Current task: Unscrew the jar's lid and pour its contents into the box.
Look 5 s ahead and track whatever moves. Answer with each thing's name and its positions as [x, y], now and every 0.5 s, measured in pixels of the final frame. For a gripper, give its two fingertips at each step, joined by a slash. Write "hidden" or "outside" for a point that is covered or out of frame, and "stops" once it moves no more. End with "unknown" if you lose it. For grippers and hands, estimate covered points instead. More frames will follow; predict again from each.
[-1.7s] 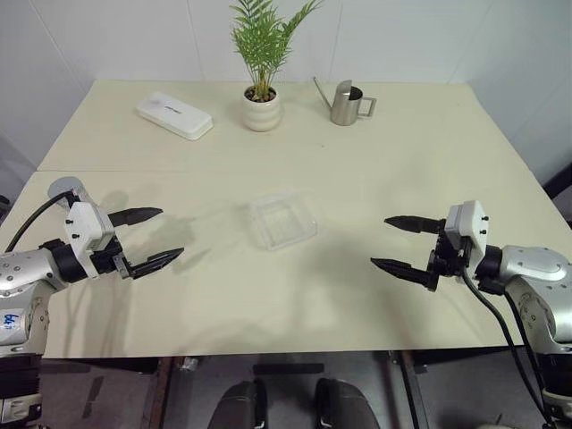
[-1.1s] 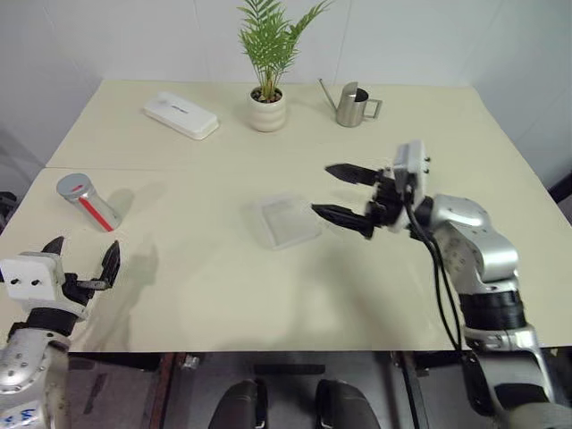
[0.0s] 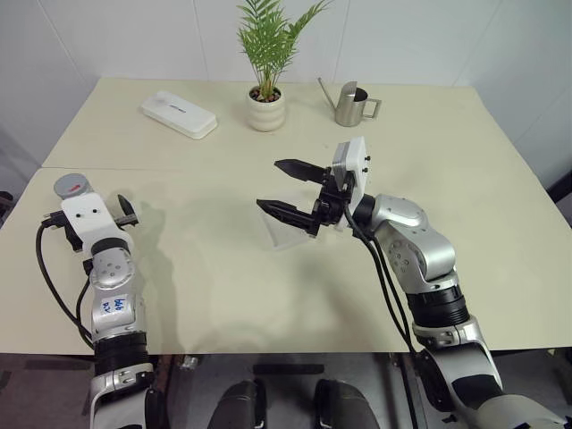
silver jar with red stripe: [88, 204] [95, 200] [144, 200] [222, 207] [240, 218] [253, 225] [265, 231] [261, 232] [254, 230] stops
gray lid with red arrow: [71, 187] [80, 181] [134, 179] [216, 186] [235, 196] [247, 202] [260, 208] [257, 210] [250, 208] stops
left gripper: [72, 200]/[119, 195] [77, 193]/[112, 189] [133, 190]/[158, 193] [221, 195]/[243, 211] [240, 204]/[261, 223] [253, 211]/[273, 231] [267, 218]/[286, 240] [264, 219]/[282, 243] [257, 217]/[275, 242] stops
right gripper: [274, 163]/[256, 202] [280, 165]/[261, 203] [281, 165]/[260, 202] [272, 164]/[251, 202] [261, 173]/[241, 207] [250, 180]/[235, 214] [239, 188]/[229, 220] [255, 181]/[256, 221] [264, 173]/[267, 218] [234, 182]/[230, 231] [230, 176]/[224, 223]

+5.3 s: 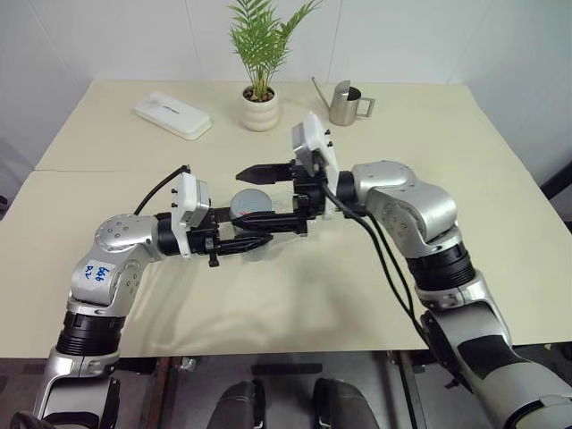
gray lid with red arrow: [251, 205] [247, 206] [248, 197] [249, 198] [248, 199] [249, 198] [250, 196] [248, 196] [247, 199] [248, 199] [285, 177]
left gripper: [256, 212]/[273, 237] [252, 212]/[270, 236] [251, 202]/[270, 224] [252, 204]/[271, 226] [251, 206]/[271, 228] [254, 206]/[273, 229] [254, 205]/[274, 228] [253, 204]/[273, 226] [251, 207]/[272, 231] stops
right gripper: [236, 177]/[231, 222] [315, 146]/[307, 184] [235, 175]/[227, 222] [251, 168]/[242, 213] [277, 160]/[268, 203] [245, 172]/[237, 218] [235, 168]/[222, 212] [267, 170]/[259, 214] [253, 164]/[248, 213] [234, 177]/[229, 224] [271, 158]/[265, 193]

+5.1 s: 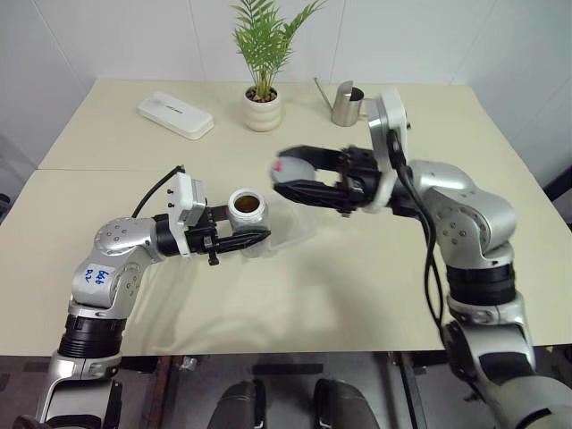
silver jar with red stripe: [250, 223] [247, 209] [245, 191] [254, 175] [271, 167] [283, 160] [258, 155] [235, 164] [251, 177] [273, 156] [260, 146]
gray lid with red arrow: [292, 173] [349, 203] [382, 225] [399, 233] stops
left gripper: [251, 209]/[271, 232] [247, 196]/[267, 217] [245, 178]/[264, 199] [256, 163]/[271, 182] [275, 157]/[291, 169] [288, 152]/[304, 157] [257, 147]/[276, 152] [227, 155]/[251, 166] [247, 168]/[267, 176] [277, 149]/[292, 151] [261, 139]/[277, 136]
right gripper: [278, 154]/[273, 187] [333, 177]/[321, 207] [360, 189]/[343, 221] [358, 198]/[340, 231] [357, 200]/[337, 231] [355, 202]/[334, 231] [353, 204]/[333, 232] [354, 203]/[334, 231] [355, 200]/[335, 228] [354, 201]/[332, 228] [351, 200]/[330, 227]

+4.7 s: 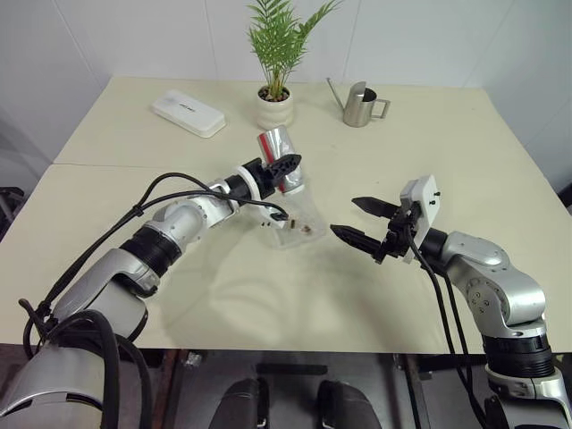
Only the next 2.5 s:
silver jar with red stripe: [282, 160] [245, 136] [163, 145] [153, 160] [144, 175] [139, 188]
left gripper: [286, 153]/[301, 157] [244, 130]/[260, 122] [150, 136]/[177, 139] [135, 163]/[166, 173] [119, 190]/[155, 207] [122, 187]/[161, 218]
right gripper: [351, 200]/[330, 226] [350, 200]/[330, 227] [351, 199]/[334, 232] [352, 205]/[337, 240] [353, 211]/[340, 248] [357, 213]/[345, 252]

